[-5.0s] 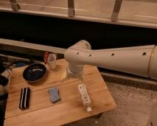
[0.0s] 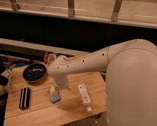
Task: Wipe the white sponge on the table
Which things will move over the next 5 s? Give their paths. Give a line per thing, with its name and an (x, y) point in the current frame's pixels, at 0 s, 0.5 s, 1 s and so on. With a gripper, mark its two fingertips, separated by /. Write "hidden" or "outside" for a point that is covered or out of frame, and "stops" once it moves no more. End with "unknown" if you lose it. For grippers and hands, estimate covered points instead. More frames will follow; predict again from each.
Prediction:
robot's right gripper: (54, 96)/(71, 91) (51, 100)/(68, 94) (48, 94)/(66, 88) (43, 93)/(60, 88) (45, 97)/(62, 91) (43, 97)/(59, 91) (43, 96)/(59, 90) (43, 93)/(59, 87) (43, 95)/(59, 89) (44, 95)/(60, 89) (44, 95)/(60, 89)

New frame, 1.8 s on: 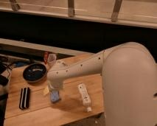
robot's right gripper: (46, 97)/(63, 91) (41, 96)/(58, 90) (44, 97)/(61, 91) (42, 94)/(58, 88) (43, 94)/(59, 88) (44, 95)/(60, 89) (44, 95)/(60, 89) (44, 95)/(60, 89) (44, 96)/(60, 90) (45, 96)/(61, 90) (47, 96)/(60, 91)

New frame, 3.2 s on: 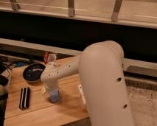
robot's right gripper: (44, 95)/(60, 89) (44, 95)/(60, 89) (45, 96)/(61, 90) (45, 96)/(61, 90) (48, 96)/(60, 92) (46, 95)/(61, 89) (46, 96)/(61, 89) (49, 95)/(59, 90) (54, 93)/(56, 92) stops

